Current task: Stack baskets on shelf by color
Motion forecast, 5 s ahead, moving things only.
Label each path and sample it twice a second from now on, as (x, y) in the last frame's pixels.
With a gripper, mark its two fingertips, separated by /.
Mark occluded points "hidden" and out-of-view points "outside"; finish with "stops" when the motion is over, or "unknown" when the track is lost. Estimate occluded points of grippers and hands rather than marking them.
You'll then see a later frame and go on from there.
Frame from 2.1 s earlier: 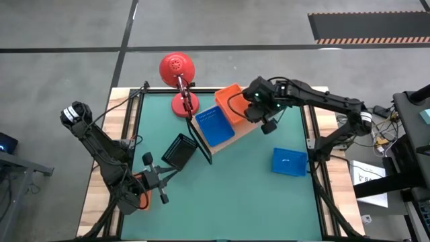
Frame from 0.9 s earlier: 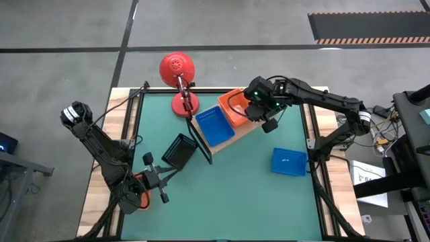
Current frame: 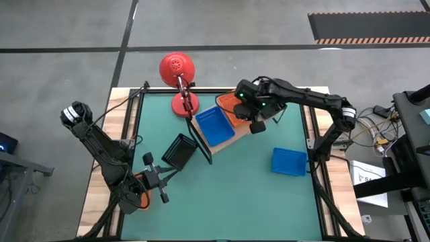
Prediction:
robot's left gripper: (179, 167)/(179, 169) (179, 167)/(179, 169) (179, 167)/(179, 169) (179, 167)/(179, 169) (179, 167)/(179, 168) (179, 167)/(179, 168) (179, 167)/(179, 168) (179, 167)/(179, 169) (180, 168)/(181, 169) (191, 172)/(191, 174) (191, 165)/(191, 167)
robot's right gripper: (241, 117)/(241, 117) (246, 120)/(245, 120) (237, 127)/(237, 127) (243, 126)/(243, 126) (255, 137)/(255, 137) (253, 129)/(253, 129) (254, 126)/(254, 126) (254, 147)/(254, 147) (259, 172)/(259, 171) (253, 183)/(253, 183) (252, 185)/(252, 185)

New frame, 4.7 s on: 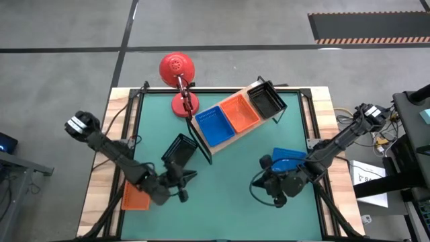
black plastic basket: (179, 152) (179, 152) (179, 151) (180, 159) (188, 183) (200, 197) (204, 197) (204, 193) (205, 190) (211, 184) (230, 157)
robot's left gripper: (196, 172)/(196, 173) (188, 160)/(190, 163) (184, 154)/(188, 161) (187, 161)/(187, 162) (181, 196)/(181, 196) (192, 210)/(192, 210) (194, 207)/(194, 207) (196, 204)/(196, 204) (199, 199)/(197, 208) stops
robot's right gripper: (252, 185)/(252, 185) (252, 185)/(252, 185) (253, 185)/(253, 185) (252, 185)/(252, 185) (246, 192)/(245, 189) (234, 202)/(230, 194) (220, 204)/(215, 197) (217, 205)/(216, 205) (218, 204)/(218, 204) (227, 204)/(227, 204) (243, 178)/(243, 178)

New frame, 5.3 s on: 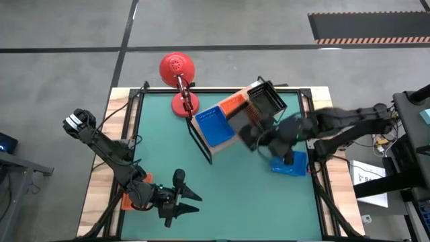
black plastic basket: (246, 123) (257, 102) (262, 96) (266, 95) (267, 98) stops
robot's right gripper: (256, 145)/(256, 145) (264, 116)/(264, 116) (269, 108)/(269, 108) (272, 105)/(272, 105) (272, 108)/(272, 108) (272, 109)/(272, 108) (273, 109)/(273, 106) (274, 108)/(272, 102) (273, 107)/(272, 103) (273, 108)/(273, 107) (273, 107)/(273, 107)

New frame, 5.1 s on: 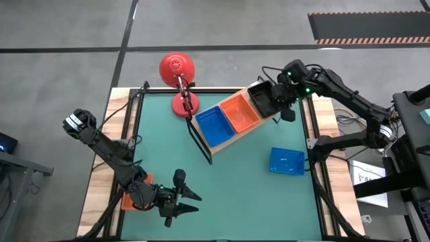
robot's left gripper: (201, 200)/(199, 209) (201, 200)/(199, 209) (201, 200)/(199, 209) (201, 200)/(199, 209) (201, 200)/(199, 209) (201, 191)/(200, 200) (190, 189)/(192, 194) (153, 196)/(157, 197) (147, 193)/(151, 194) (145, 188)/(153, 191) (149, 190)/(153, 191)
robot's right gripper: (270, 104)/(270, 104) (267, 107)/(267, 107) (272, 110)/(272, 110) (271, 105)/(271, 105) (264, 135)/(264, 135) (261, 161)/(261, 161) (258, 167)/(258, 167) stops

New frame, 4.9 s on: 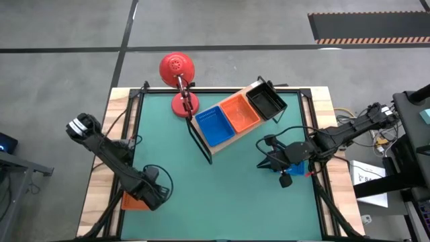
orange plastic basket: (138, 192) (154, 194) (187, 198) (197, 195) (200, 190) (203, 186) (203, 185) (204, 183) (212, 182) (224, 182) (231, 164)
robot's left gripper: (147, 188)/(153, 191) (160, 199)/(160, 199) (187, 215)/(187, 215) (193, 208)/(193, 208) (195, 204)/(195, 204) (199, 200)/(199, 200) (202, 198)/(202, 198) (204, 196)/(203, 199) (207, 197)/(204, 203) (209, 192)/(206, 198) (208, 190)/(206, 196)
robot's right gripper: (257, 167)/(257, 167) (258, 170)/(258, 170) (246, 182)/(244, 179) (231, 200)/(225, 190) (216, 203)/(209, 193) (211, 202)/(205, 193) (214, 201)/(209, 194) (213, 199)/(213, 199) (221, 199)/(221, 199) (236, 201)/(236, 201) (244, 186)/(244, 186)

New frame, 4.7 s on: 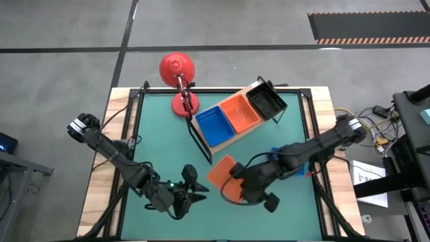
orange plastic basket: (227, 179) (234, 154) (237, 129) (239, 113) stops
robot's left gripper: (209, 190)/(206, 196) (209, 193)/(207, 198) (204, 176)/(204, 179) (188, 164)/(188, 167) stops
robot's right gripper: (240, 199)/(240, 199) (245, 177)/(245, 177) (243, 153)/(243, 153) (242, 132)/(242, 132) (243, 125)/(243, 125) (243, 125)/(243, 125) (243, 124)/(243, 124) (243, 124)/(242, 121) (247, 124)/(245, 118) (243, 121)/(243, 120) (246, 130)/(246, 130)

